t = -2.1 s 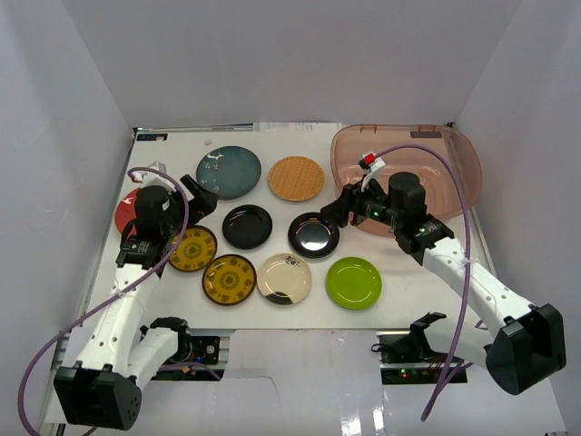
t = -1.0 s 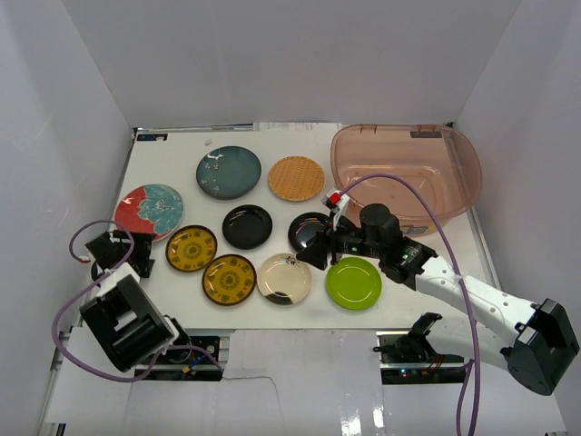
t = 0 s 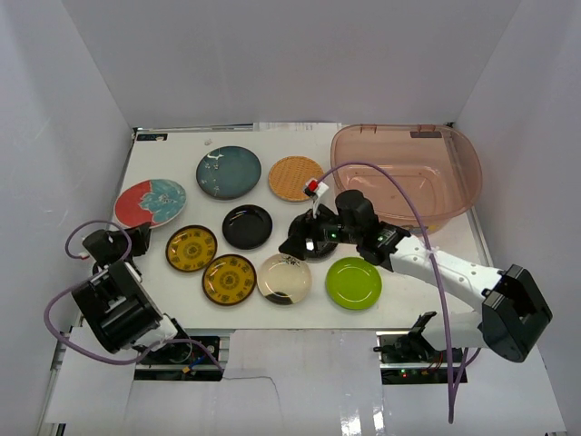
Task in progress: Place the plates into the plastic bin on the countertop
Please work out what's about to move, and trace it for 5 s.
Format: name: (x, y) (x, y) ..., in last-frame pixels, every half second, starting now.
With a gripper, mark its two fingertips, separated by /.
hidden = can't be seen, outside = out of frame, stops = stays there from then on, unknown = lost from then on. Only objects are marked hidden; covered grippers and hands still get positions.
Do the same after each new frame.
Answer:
red and teal floral plate: (150, 203) (190, 180) (259, 182) (324, 172) (406, 168) (403, 194) stops
woven orange plate: (296, 178) (296, 178) (296, 178) (296, 178) (296, 178) (296, 178) (297, 180) (295, 174) (297, 164) (328, 177) (377, 163)
robot's left gripper: (149, 224)/(148, 222) (185, 190)/(185, 188) (232, 202)/(233, 200) (246, 189)/(251, 179) (264, 194)/(277, 183) (269, 196)/(282, 187) (280, 188)/(281, 187) (269, 177)/(269, 177) (273, 179)/(273, 179) (284, 189)/(284, 189) (234, 197)/(254, 190)
robot's right gripper: (279, 248)/(292, 235) (254, 193)/(272, 185) (279, 175)/(293, 175) (338, 162)/(339, 163) (431, 175)/(432, 176) (419, 175)/(436, 193) (434, 159)/(455, 178) (367, 161)/(390, 165) (329, 175)/(347, 173) (332, 168)/(334, 168) (425, 145)/(426, 146)

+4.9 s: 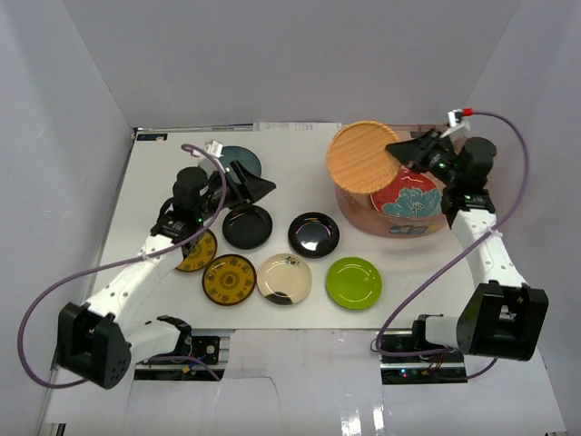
woven orange plate: (364, 157) (410, 177) (411, 190) (411, 195) stops
black plate: (247, 227) (247, 227) (247, 227) (247, 227) (248, 227) (250, 227) (259, 210) (383, 153) (406, 189) (408, 195) (408, 195)
yellow patterned plate: (192, 248) (192, 248) (192, 248) (192, 248) (194, 240) (194, 231) (201, 181) (270, 168) (364, 157) (411, 164) (408, 195)
robot's left gripper: (259, 190)/(273, 184) (193, 240)/(211, 226) (176, 262)/(192, 240) (180, 280)/(192, 258) (190, 260)/(190, 260) (178, 245)/(178, 245) (180, 198)/(180, 198) (242, 180)/(242, 180) (335, 157)/(335, 157) (389, 164)/(389, 164) (381, 180)/(401, 176)
robot's right gripper: (387, 146)/(388, 146) (433, 174)/(434, 175) (424, 171)/(441, 190) (346, 163)/(362, 165) (268, 204)/(283, 199) (266, 216)/(279, 214) (274, 194)/(275, 194) (413, 138)/(414, 138) (422, 169)/(439, 183) (469, 125)/(472, 128) (434, 135)/(441, 139)

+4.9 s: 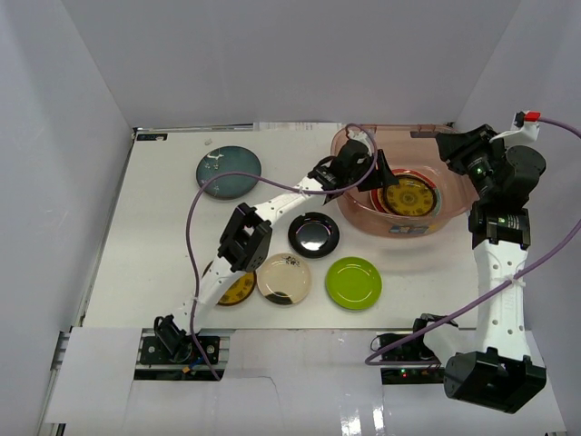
cream plate with dark patch: (284, 279) (284, 279) (284, 279) (284, 279) (285, 279) (330, 224) (419, 169) (412, 193) stops
glossy black plate: (313, 235) (313, 235) (313, 235) (313, 235) (313, 235) hidden (313, 235) (313, 235) (312, 233) (347, 173) (386, 173)
robot's left gripper: (382, 184)/(397, 181) (341, 152)/(365, 152) (239, 269)/(258, 265) (220, 288)/(240, 276) (241, 273)/(263, 265) (260, 218)/(278, 210) (281, 233)/(297, 227) (290, 232)/(300, 229) (289, 232)/(289, 232) (325, 160)/(325, 160) (374, 164)/(374, 164)
robot's right gripper: (439, 134)/(445, 137) (357, 191)/(363, 191) (320, 291)/(334, 286) (306, 277)/(320, 274) (305, 271)/(305, 271) (358, 210)/(359, 210) (447, 165)/(447, 165) (429, 179)/(440, 187) (415, 158)/(435, 169) (416, 131)/(416, 131) (413, 137)/(413, 137)

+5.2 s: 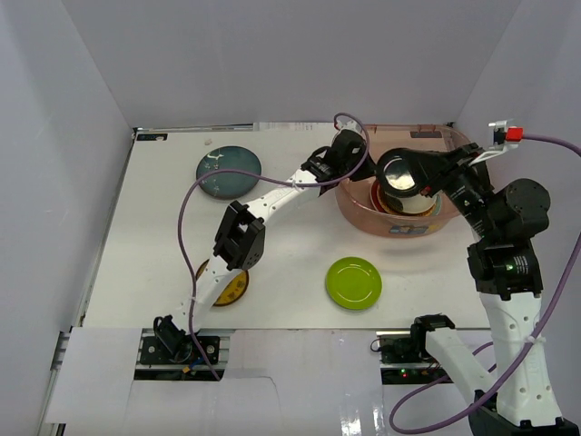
glossy black plate: (401, 173) (399, 183) stops
lime green plate: (353, 282) (353, 282) (353, 282) (350, 282) (343, 280) (333, 271) (352, 207) (402, 182) (409, 187) stops
yellow patterned plate: (221, 280) (221, 280) (221, 280) (221, 280) (221, 280) (221, 280) (229, 275) (249, 260) (293, 218) (374, 156) (404, 168)
robot's left gripper: (379, 170)/(379, 170) (377, 166)/(399, 160) (277, 165)/(302, 161) (196, 290)/(220, 273) (190, 306)/(213, 290) (194, 318)/(215, 301) (214, 292)/(215, 291) (225, 275)/(225, 275) (252, 221)/(252, 221) (350, 156)/(350, 156) (389, 170)/(389, 170)
robot's right gripper: (402, 149)/(403, 149) (402, 156)/(403, 156) (357, 245)/(362, 245) (370, 268)/(392, 279) (366, 281)/(369, 282) (357, 274)/(357, 274) (375, 194)/(376, 194) (425, 185)/(425, 185) (422, 168)/(440, 184) (434, 122)/(434, 122) (413, 140)/(413, 140)

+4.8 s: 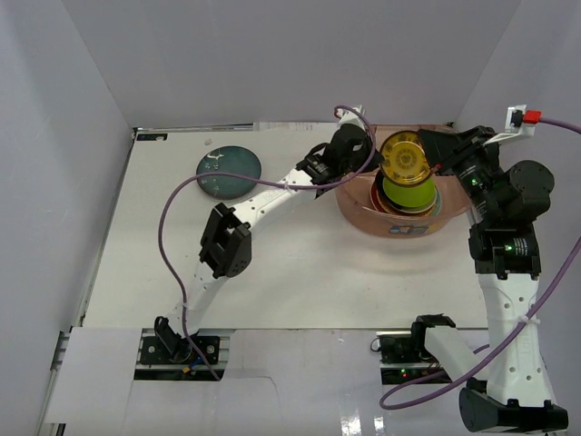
yellow patterned plate: (407, 158) (400, 181) (399, 183) (402, 183) (402, 183) (402, 183) (402, 183) (402, 183) (402, 183) hidden hidden
large dark teal plate: (229, 173) (229, 173) (229, 173) (229, 173) (230, 171) (248, 174) (261, 185) (360, 164) (400, 173) (399, 184) (397, 187)
robot's left gripper: (382, 158)/(382, 158) (375, 168)/(394, 164) (241, 146)/(259, 134) (205, 210)/(213, 194) (212, 187)/(212, 187) (220, 193)/(220, 193) (232, 204)/(232, 204) (247, 222)/(255, 216) (257, 238)/(270, 240) (254, 228)/(270, 231) (240, 184)/(260, 191)
robot's right gripper: (420, 129)/(420, 129) (414, 144)/(414, 144) (385, 177)/(386, 177) (340, 199)/(345, 198) (318, 214)/(324, 213) (282, 206)/(303, 204) (288, 193)/(295, 193) (362, 165)/(363, 165) (428, 176)/(429, 177) (431, 168)/(450, 187) (426, 153)/(448, 167)

